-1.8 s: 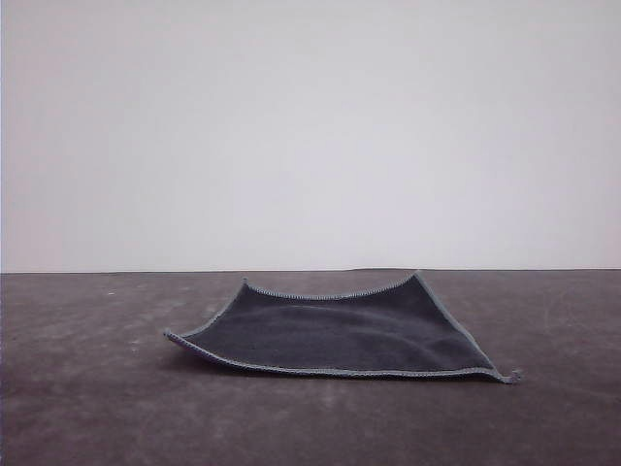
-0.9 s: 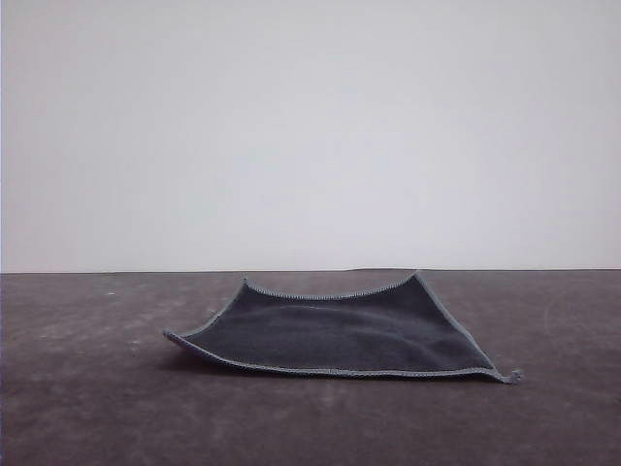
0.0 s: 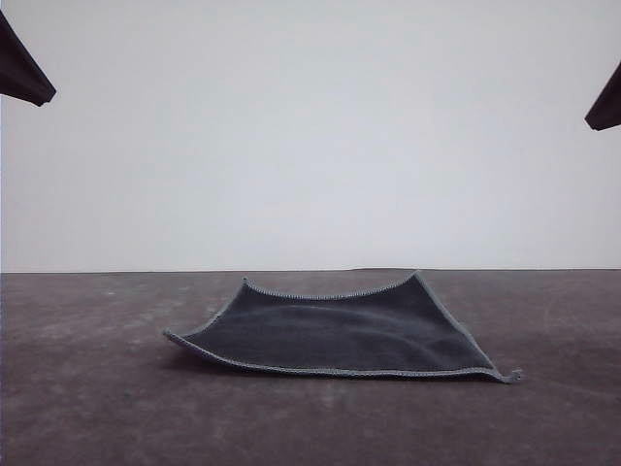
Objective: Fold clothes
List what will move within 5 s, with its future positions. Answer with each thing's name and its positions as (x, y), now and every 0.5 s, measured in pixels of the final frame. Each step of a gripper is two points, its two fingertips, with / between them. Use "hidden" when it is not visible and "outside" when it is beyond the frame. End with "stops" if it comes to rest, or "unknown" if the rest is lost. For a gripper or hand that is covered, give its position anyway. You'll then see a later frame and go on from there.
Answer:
purple and dark gray cloth: (339, 333) (339, 333) (339, 333) (339, 333) (339, 333) (339, 333) (339, 333) (338, 331) (335, 320) (333, 316) (331, 328)
robot's left gripper: (50, 92)/(52, 91) (31, 93)/(67, 69) (54, 167)/(98, 141) (162, 251)/(199, 229) (226, 294)/(257, 275) (250, 303)/(278, 283) (267, 296)/(272, 292) (258, 294)/(258, 294) (251, 261)/(251, 261) (235, 253)/(235, 253) (205, 281)/(205, 281)
robot's right gripper: (585, 119)/(587, 120) (566, 111)/(603, 127) (546, 160)/(591, 185) (468, 225)/(503, 251) (410, 252)/(437, 274) (390, 270)/(414, 292) (394, 283)/(397, 286) (396, 285)/(396, 285) (399, 262)/(400, 262) (409, 240)/(409, 240) (424, 265)/(426, 267)

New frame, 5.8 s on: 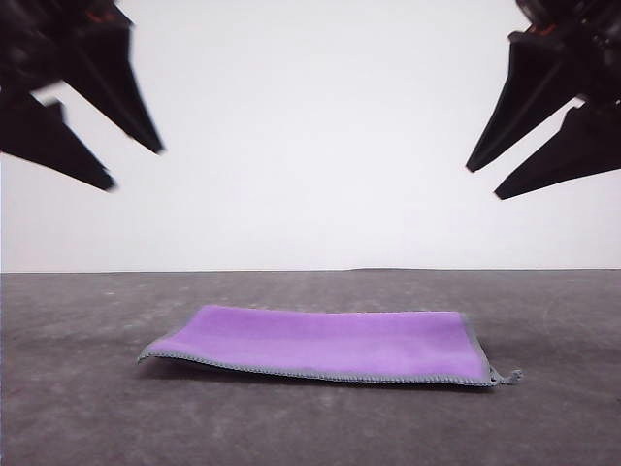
purple and dark gray cloth: (327, 347) (327, 347) (327, 347) (327, 346) (327, 345) (314, 339) (278, 326) (253, 327) (244, 333) stops
robot's left gripper: (128, 181)/(158, 156) (1, 184)/(39, 165) outside/(34, 159) stops
robot's right gripper: (466, 171)/(486, 190) (500, 188)/(525, 208) (478, 284)/(517, 310) (441, 333)/(476, 363) (446, 356)/(446, 356) (423, 308)/(424, 308) (304, 232)/(304, 232) (210, 228)/(246, 274) (287, 175)/(324, 219) (477, 106)/(519, 124) (517, 152)/(560, 170)

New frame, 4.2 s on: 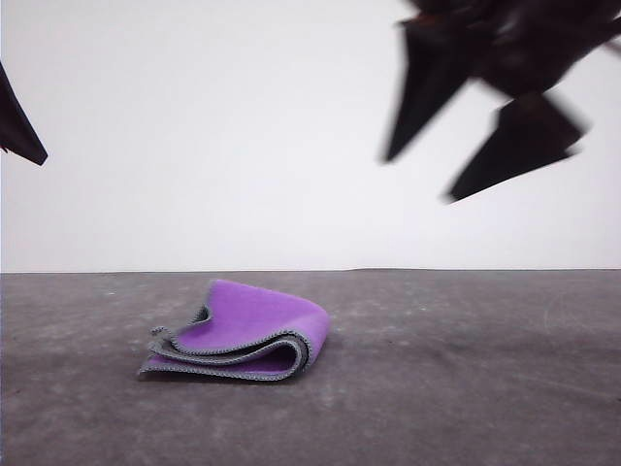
robot's left gripper: outside/(35, 158) outside/(35, 158) (4, 174)/(27, 162) (18, 165)/(18, 165) outside outside outside stops
robot's right gripper: (385, 167)/(429, 196) (503, 115)/(544, 131) (524, 153)/(547, 163) (528, 146)/(529, 146) (528, 145)/(529, 145) (528, 145)/(529, 145) (527, 145)/(529, 145) (527, 145)/(529, 145) (581, 122)/(582, 122) outside outside

